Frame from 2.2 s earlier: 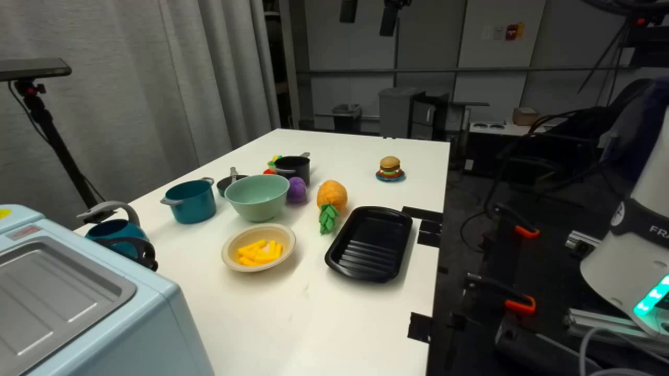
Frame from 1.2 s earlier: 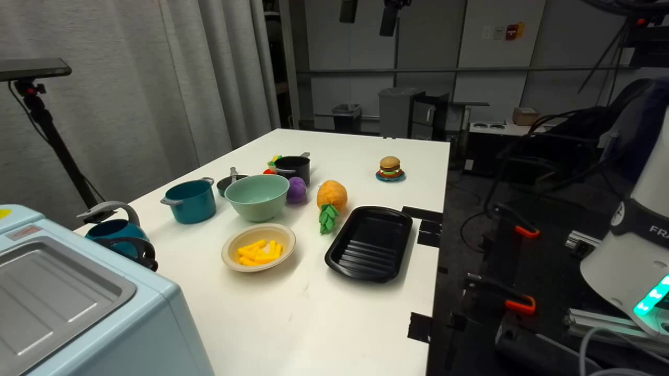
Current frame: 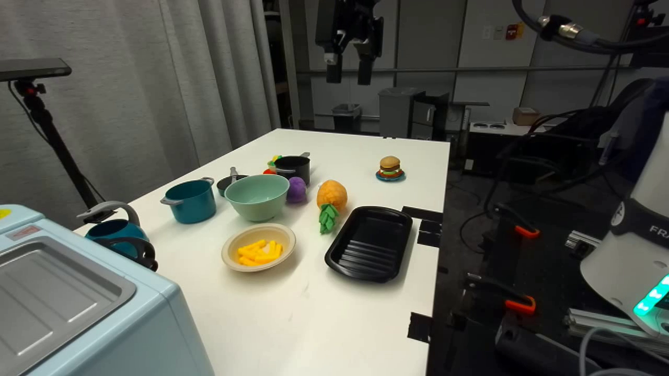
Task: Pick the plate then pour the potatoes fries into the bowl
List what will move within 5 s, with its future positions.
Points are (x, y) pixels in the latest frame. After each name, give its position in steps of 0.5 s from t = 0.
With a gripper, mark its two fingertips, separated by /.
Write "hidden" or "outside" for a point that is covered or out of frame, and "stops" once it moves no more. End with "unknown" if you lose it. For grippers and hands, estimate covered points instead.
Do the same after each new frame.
gripper: (364, 83)/(336, 82) (355, 85)/(331, 84) (354, 98)/(333, 101) (333, 148)/(316, 162) (314, 188)/(307, 214) (289, 214)/(287, 246) (277, 223)/(273, 255) (271, 224)/(269, 257) (261, 241)/(261, 277) (252, 252)/(255, 288) (248, 263)/(250, 301)

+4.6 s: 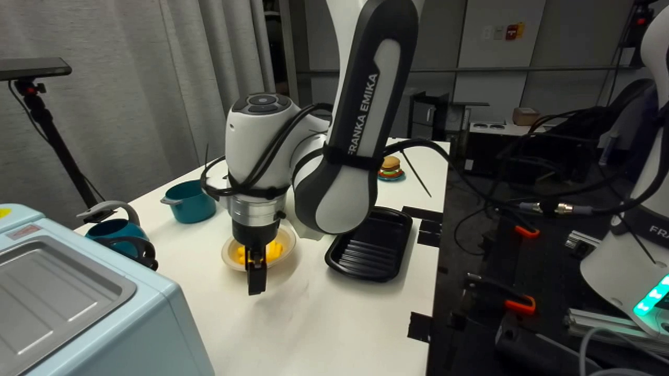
beige plate: (258, 248) (258, 248) (250, 253) (239, 256) (226, 248) (207, 224) (195, 202) (196, 183) (201, 180) (207, 178) (215, 163)
yellow toy fries: (259, 252) (259, 252) (251, 258) (240, 262) (227, 252) (208, 229) (198, 207) (198, 186) (203, 183) (209, 181) (218, 166)
gripper: (251, 254)/(254, 290) (247, 264)/(249, 302) (240, 272)/(240, 300) (235, 280)/(235, 286) (224, 269)/(224, 271) (198, 246)/(197, 248) (185, 220)/(184, 222) (184, 197)/(183, 199) (193, 200)/(191, 201) (192, 195)/(191, 196) (200, 170)/(199, 171)

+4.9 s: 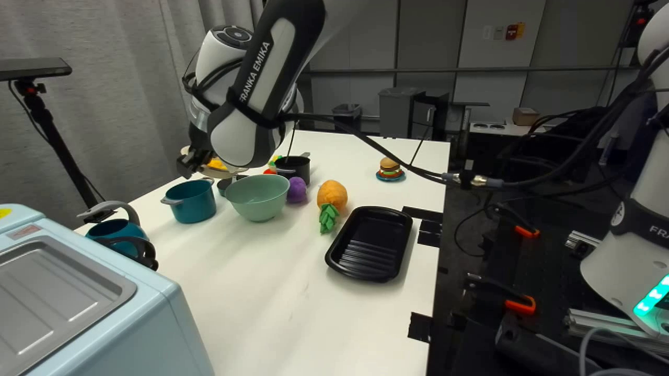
beige plate: (214, 162) (220, 169) (223, 177) (224, 185) (228, 191) (229, 194) (228, 194) (229, 187) (231, 183) (232, 182) (237, 178)
yellow toy fries: (217, 165) (223, 171) (226, 178) (228, 185) (232, 191) (233, 194) (231, 193) (232, 186) (233, 182) (234, 181) (239, 176)
gripper: (199, 170)/(198, 171) (205, 168)/(203, 169) (200, 183)/(199, 184) (204, 190)/(202, 191) (206, 194)/(204, 195) (206, 197)/(204, 197) (204, 195)/(202, 195) (203, 186)/(201, 187) (207, 182)/(205, 183) (208, 182)/(206, 183) (213, 176)/(211, 177)

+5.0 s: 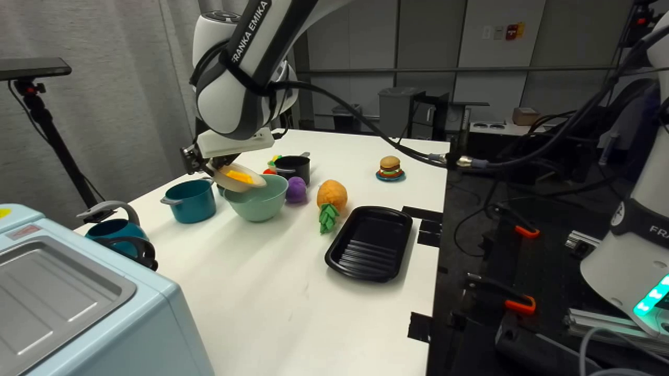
beige plate: (237, 178) (239, 183) (235, 175) (229, 173) (227, 170) (227, 165) (237, 164) (243, 166) (243, 168) (238, 167) (237, 162)
gripper: (213, 176)/(211, 177) (216, 182)/(214, 182) (215, 170)/(212, 170) (206, 166)/(203, 165) (205, 161)/(203, 160) (206, 155)/(204, 155) (220, 153)/(218, 152) (227, 157)/(225, 156) (225, 161)/(223, 160) (220, 158)/(218, 157) (222, 152)/(220, 151)

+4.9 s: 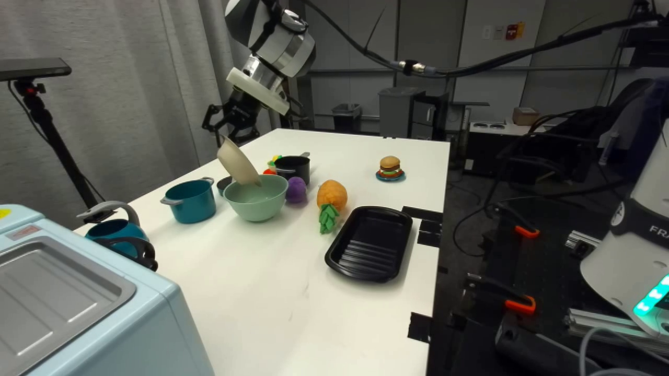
beige plate: (237, 163) (236, 160) (228, 160) (224, 156) (220, 152) (217, 157) (215, 165) (212, 173) (199, 207) (183, 248) (184, 258)
yellow toy fries: (248, 176) (253, 184) (248, 189) (256, 199) (257, 204) (257, 206) (257, 206) (257, 206) (258, 203) stops
gripper: (221, 153)/(219, 152) (220, 150)/(219, 149) (213, 149)/(211, 147) (209, 143)/(207, 141) (208, 138)/(206, 136) (197, 140)/(195, 139) (186, 160)/(183, 159) (193, 171)/(191, 171) (178, 204)/(176, 204) (156, 262)/(154, 263) (166, 267)/(164, 268)

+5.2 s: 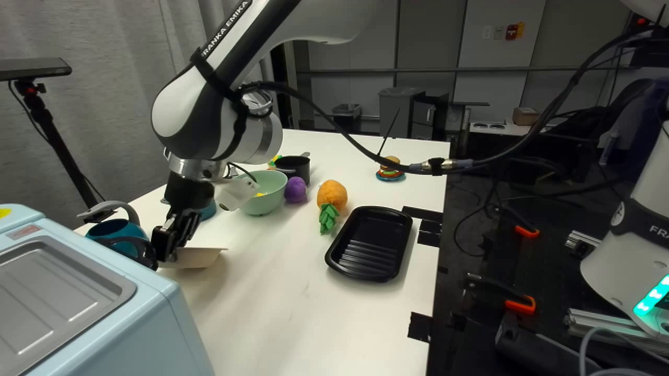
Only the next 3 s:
beige plate: (187, 256) (205, 242) (223, 228) stops
gripper: (173, 263)/(171, 264) (209, 242)/(208, 243) (229, 239)/(225, 250) (234, 227)/(221, 250) (225, 195)/(206, 215) (230, 142)/(204, 157) (240, 122)/(213, 133)

